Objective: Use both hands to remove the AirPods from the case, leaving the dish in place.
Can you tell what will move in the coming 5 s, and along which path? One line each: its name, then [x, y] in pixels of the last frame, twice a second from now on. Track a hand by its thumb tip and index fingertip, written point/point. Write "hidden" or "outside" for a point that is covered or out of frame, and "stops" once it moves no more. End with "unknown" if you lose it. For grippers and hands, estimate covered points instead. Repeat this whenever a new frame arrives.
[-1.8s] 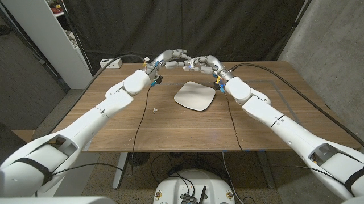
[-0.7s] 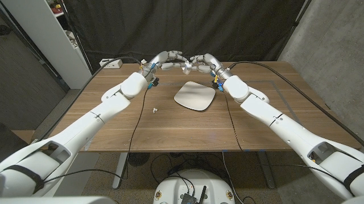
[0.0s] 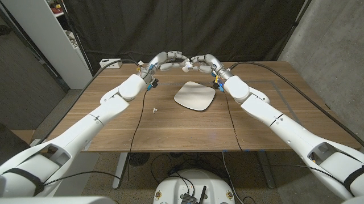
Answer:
white AirPod earbud: [184, 64] [184, 64] [184, 63] [183, 64] [181, 65] [181, 66] [180, 66] [180, 66] [180, 65] [178, 69] [175, 72]
left robot hand: [183, 65]/[187, 60] [182, 65]/[185, 60] [182, 64]/[184, 61] [181, 65]/[184, 62] [180, 66]/[184, 63] [179, 67]/[182, 63] [179, 67]/[181, 64] [179, 67]/[181, 64] [177, 65]/[180, 64] [175, 68]/[178, 67] [172, 71]/[175, 71]

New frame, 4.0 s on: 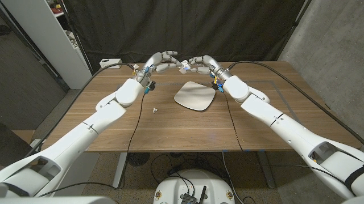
white AirPod earbud: [180, 65] [178, 69] [175, 72] [173, 75] [170, 86] [164, 96] [159, 104] [158, 107] [158, 110] [159, 108] [160, 107]
left robot hand: [177, 65]/[180, 64] [175, 68]/[178, 67] [172, 71]/[175, 71] [170, 74]/[172, 74] [167, 83]/[169, 84] [163, 94]/[165, 94] [158, 101]/[160, 102] [157, 105]/[160, 105] [156, 108]/[159, 108] [156, 107]/[160, 107] [158, 106]/[161, 104]

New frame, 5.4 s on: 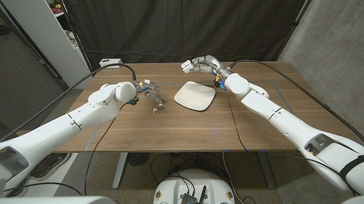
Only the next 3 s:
left robot hand: [161, 103]/[162, 95] [167, 89]/[167, 77] [173, 77]/[171, 61] [178, 72]/[176, 57] [180, 72]/[182, 62] [181, 73]/[183, 64] [181, 73]/[183, 66]

